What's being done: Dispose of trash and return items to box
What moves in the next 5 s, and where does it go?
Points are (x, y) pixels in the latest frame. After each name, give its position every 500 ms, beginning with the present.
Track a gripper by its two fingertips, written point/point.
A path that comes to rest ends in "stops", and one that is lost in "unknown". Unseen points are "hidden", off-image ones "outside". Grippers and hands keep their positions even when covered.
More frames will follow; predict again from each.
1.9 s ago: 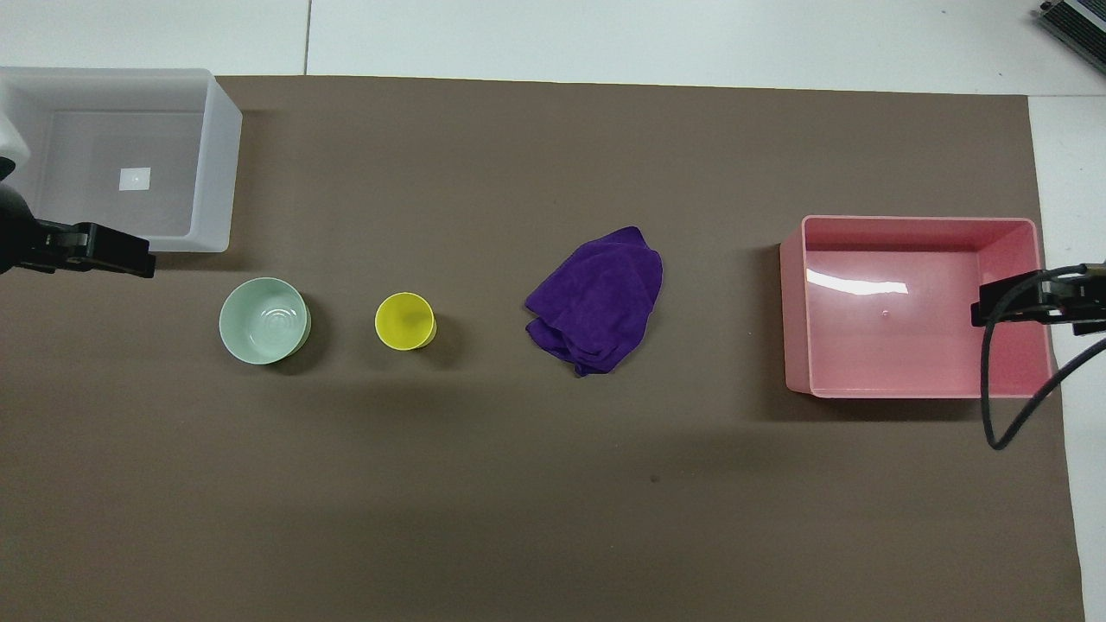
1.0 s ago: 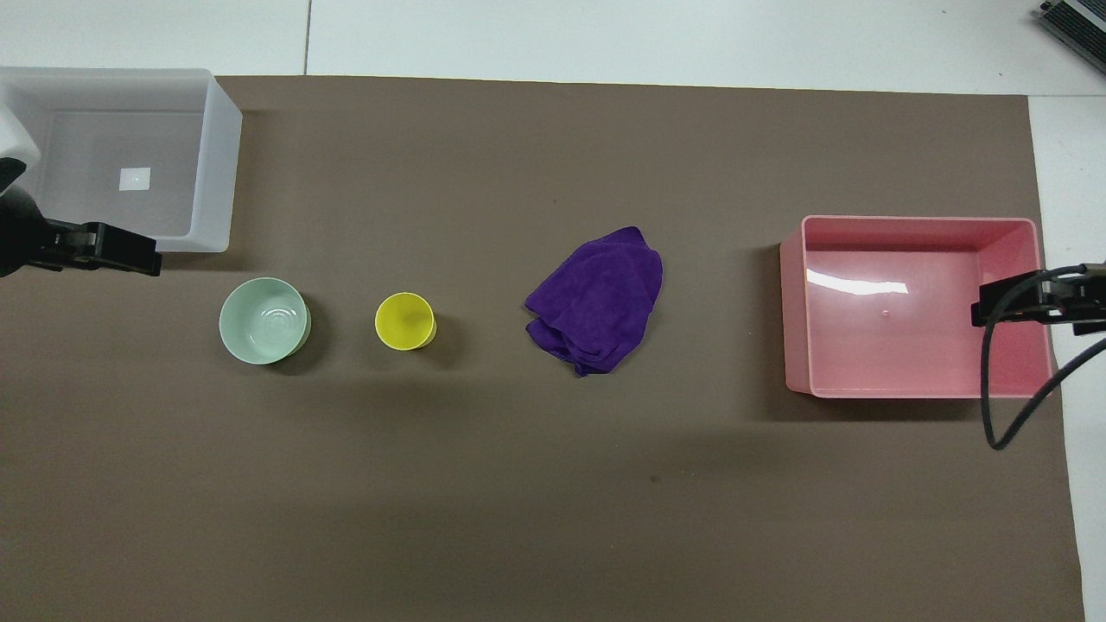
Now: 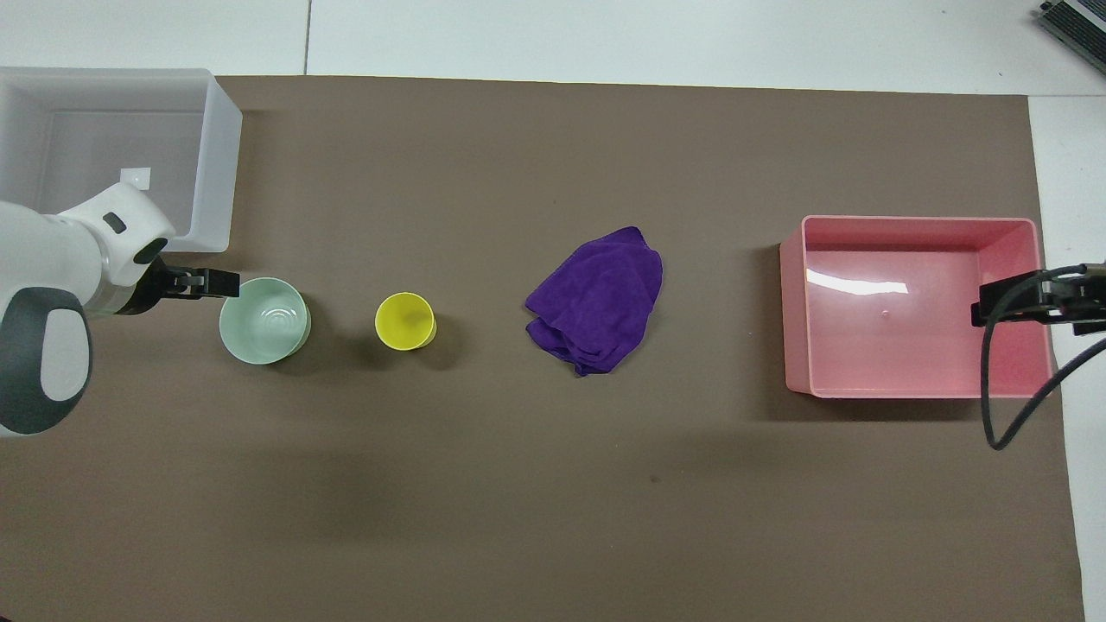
pale green bowl: (264, 321) (264, 321) (266, 319) (264, 306) (215, 253) (155, 181) (129, 135) (129, 142) (133, 160) stops
purple cloth: (596, 301) (596, 301) (596, 301) (596, 301) (596, 301) (596, 301) (596, 301) (597, 301) (601, 301) (635, 293) (712, 279)
robot's left gripper: (234, 286)/(164, 285) (252, 301)/(190, 303) (260, 308)/(211, 310) (242, 306)/(239, 307) (165, 253)/(163, 253) (115, 177)/(113, 178) (95, 140)/(93, 141) (100, 154)/(97, 155) (99, 162)/(90, 164) (106, 143)/(62, 153) (140, 143)/(70, 146)
robot's right gripper: (1076, 323)/(979, 315) (1087, 324)/(990, 315) (1045, 292)/(950, 288) (874, 270)/(790, 265) (749, 246)/(678, 243) (664, 270)/(600, 269) (630, 291)/(571, 294) (626, 310)/(568, 316) (612, 320)/(592, 323) (636, 309)/(629, 309) (723, 281)/(715, 280)

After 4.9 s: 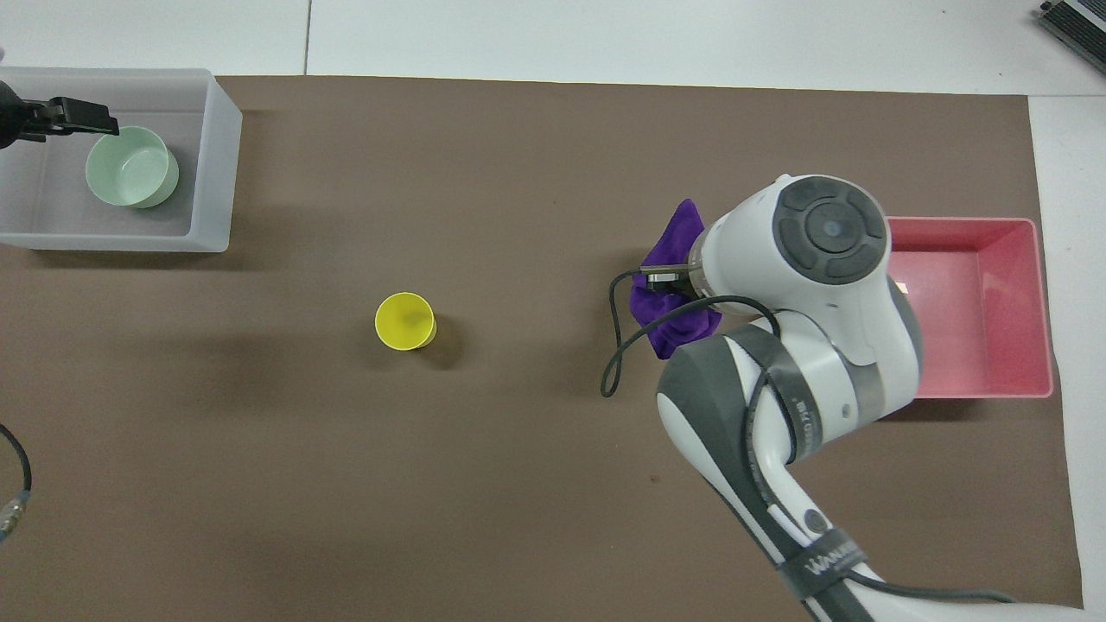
yellow cup: (406, 321) (406, 321) (406, 321) (406, 321) (405, 313) (349, 263) (236, 193) (139, 158) (119, 157) (126, 166) (121, 171)
purple cloth: (679, 282) (797, 271) (902, 286) (900, 307) (886, 311) stops
robot's left gripper: (115, 127)/(47, 133) (241, 208)/(172, 206) (376, 268)/(312, 266) (405, 307)/(349, 304) (386, 309)/(380, 309) (338, 259)/(336, 259) (187, 182)/(185, 182) (82, 153)/(80, 153) (89, 161)/(87, 162) (97, 169)/(95, 170) (107, 153)/(69, 162)
robot's right gripper: (691, 287)/(683, 287) (808, 274)/(799, 274) (923, 286)/(914, 286) (923, 314)/(915, 315) (903, 316)/(894, 316) (932, 303)/(874, 306) (917, 287)/(846, 285) (993, 290)/(908, 286) (1067, 291)/(969, 286) (1063, 296)/(966, 291) (1063, 306)/(966, 301)

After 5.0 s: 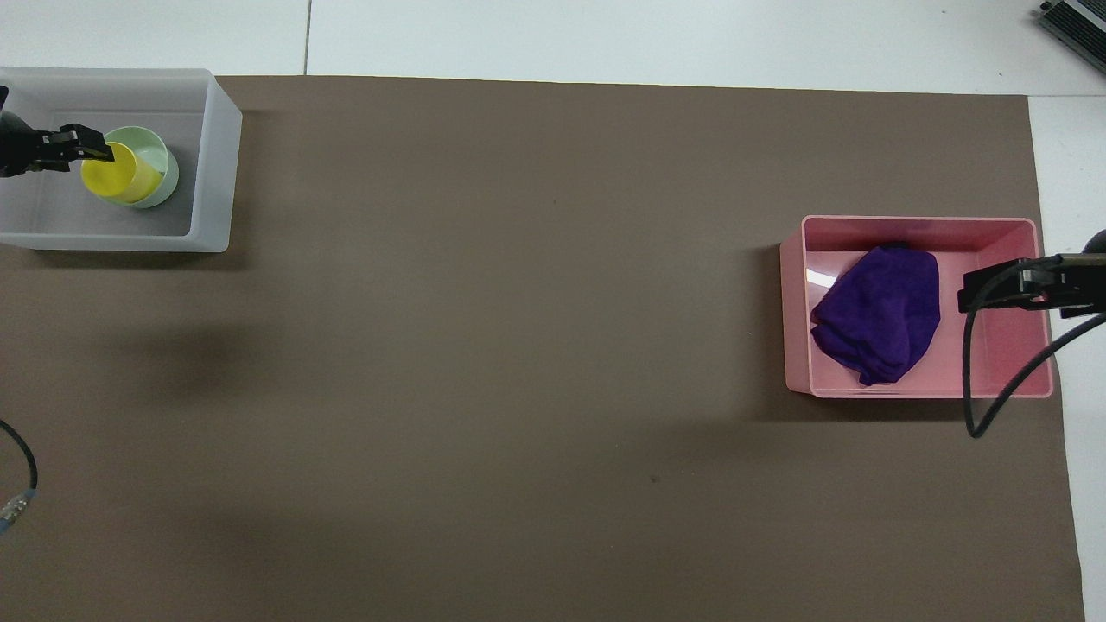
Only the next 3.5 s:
robot's left gripper: (107, 153)/(68, 162) (173, 153)/(100, 154) (161, 208)/(79, 203) (113, 245)/(21, 238) (114, 270)/(17, 258) stops

